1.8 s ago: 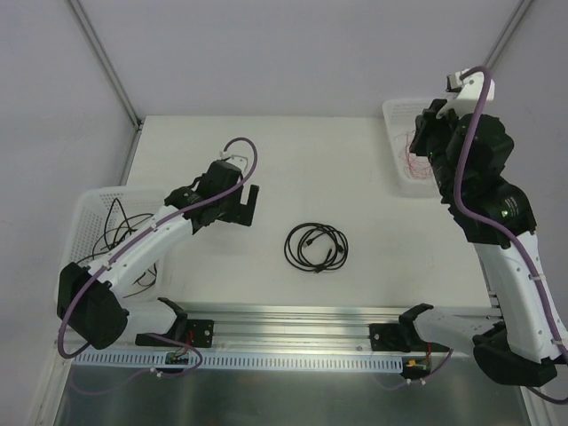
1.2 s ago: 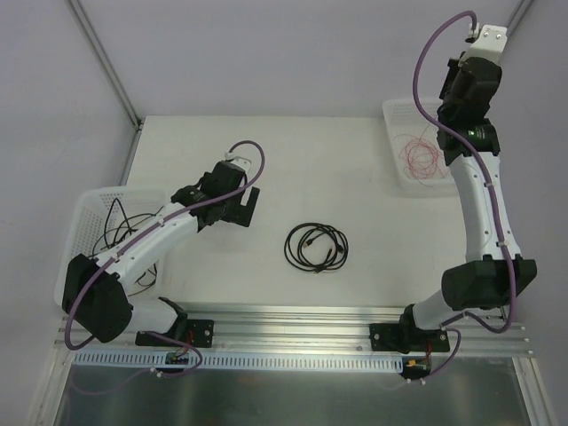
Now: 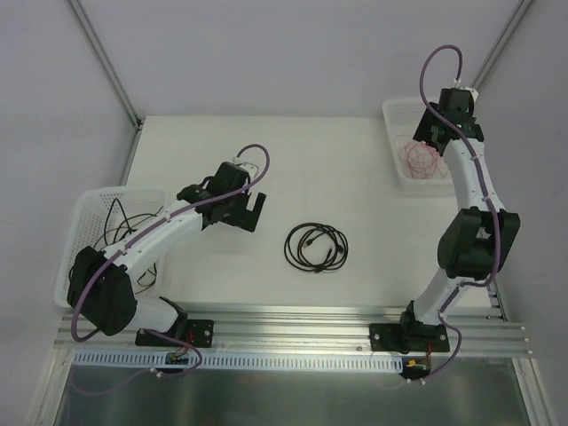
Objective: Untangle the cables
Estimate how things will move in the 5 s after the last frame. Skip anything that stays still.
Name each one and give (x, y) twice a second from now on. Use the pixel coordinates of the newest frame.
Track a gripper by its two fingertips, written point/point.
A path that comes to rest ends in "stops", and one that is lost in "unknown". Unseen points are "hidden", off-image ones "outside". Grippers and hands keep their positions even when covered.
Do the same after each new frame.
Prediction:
black cable: (316, 247) (316, 247) (315, 247) (313, 247) (305, 250) (312, 256) (319, 262) (310, 244) (256, 225) (234, 219) (231, 213)
black cable: (318, 248) (318, 248) (317, 247) (316, 246) (316, 232) (322, 237) (328, 241) (334, 232) (351, 226) (362, 229) (355, 232)
robot's left gripper: (224, 212)/(253, 223) (230, 218)/(258, 229) (230, 218)/(259, 229) (230, 219)/(258, 230) (230, 220)/(259, 231) (263, 238)/(289, 245) (289, 251)/(305, 254) (294, 244)/(295, 244) (229, 230)/(231, 229) (205, 227)/(206, 226) (202, 217)/(203, 217)
robot's right gripper: (423, 137)/(446, 145) (347, 228)/(364, 229) (340, 248)/(349, 250) (344, 247)/(344, 247) (353, 208)/(353, 208) (367, 207)/(367, 207) (362, 214)/(362, 214) (369, 216)/(369, 216) (444, 220)/(444, 220) (484, 235)/(484, 235) (456, 237)/(457, 237)

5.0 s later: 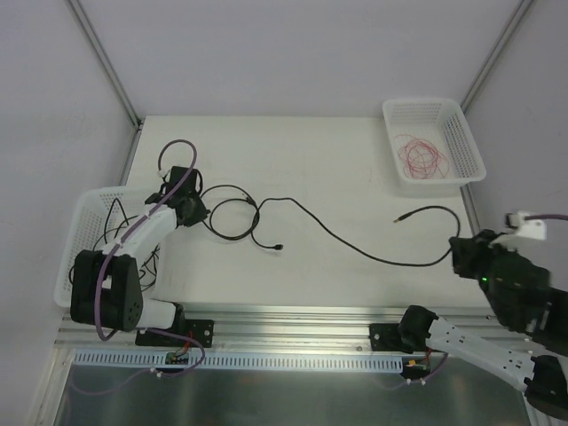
black cable: (231, 213) (250, 228) (250, 237) (248, 241) (246, 241) (242, 242) (237, 245) (238, 224) (217, 213) (172, 221) (134, 229)
black cable: (355, 232) (307, 249) (312, 283) (308, 288) (305, 288) (327, 260) (369, 211) (351, 231) (339, 246) stops
robot's left gripper: (202, 217)/(203, 217) (224, 223)/(225, 223) (223, 230)/(224, 230) (221, 234)/(222, 234) (218, 236)/(220, 236) (211, 241)/(212, 241) (205, 245)/(206, 245) (208, 240)/(209, 240) (189, 192)/(190, 191) (118, 207)/(119, 205) (110, 260)/(116, 240)
robot's right gripper: (456, 237)/(457, 237) (344, 253)/(371, 246) (304, 233)/(326, 227) (288, 251)/(301, 243) (290, 257)/(298, 252) (327, 221)/(327, 221) (395, 184)/(395, 184) (370, 223)/(377, 226) (362, 224)/(389, 230) (362, 245)/(388, 248) (358, 252)/(384, 253)

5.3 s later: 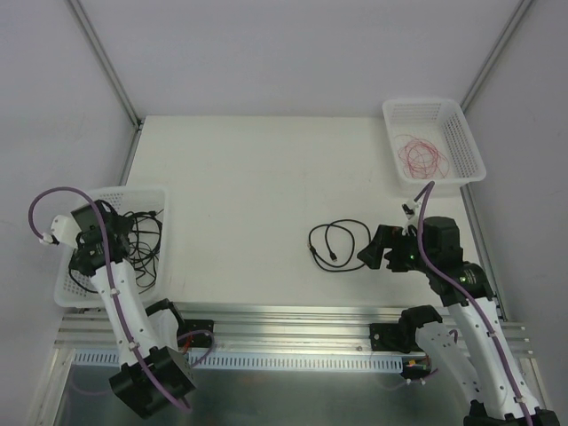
black cable: (339, 246) (339, 246) (339, 246) (339, 246) (325, 248) (295, 253) (284, 256) (267, 244) (215, 205) (144, 189) (137, 240)
robot's left gripper: (110, 262)/(122, 228) (179, 230)/(206, 215) (225, 253)/(256, 247) (231, 262)/(262, 258) (234, 265)/(265, 261) (248, 261)/(276, 255) (266, 255)/(268, 254) (263, 250)/(265, 250) (213, 188)/(214, 187) (135, 183)/(137, 182) (114, 254)/(134, 227)
robot's right gripper: (359, 255)/(384, 255) (358, 260)/(384, 264) (359, 259)/(388, 264) (344, 247)/(370, 249) (351, 249)/(351, 249) (319, 250)/(319, 250) (304, 251)/(304, 251) (297, 251)/(319, 247) (325, 252)/(355, 247) (345, 256)/(375, 252) (365, 262)/(396, 259)

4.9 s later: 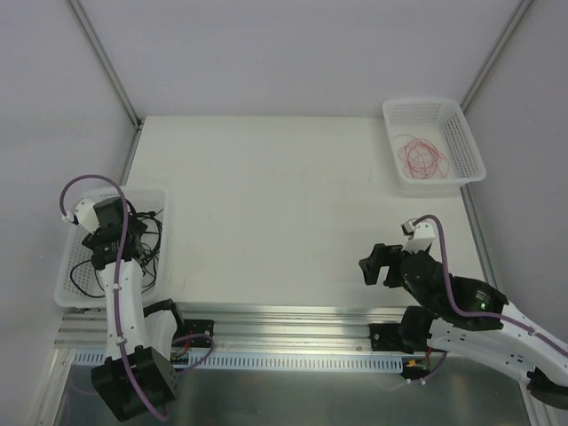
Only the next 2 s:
black cable: (138, 238) (135, 249) stops
robot's left gripper: (115, 248)/(131, 228) (111, 234)/(137, 208) (90, 228)/(131, 209) (90, 278)/(130, 264) (100, 294)/(137, 282)
robot's right gripper: (362, 261)/(392, 258) (386, 261)/(419, 260) (431, 256)/(461, 259) (452, 262)/(477, 266) (448, 264)/(474, 267)

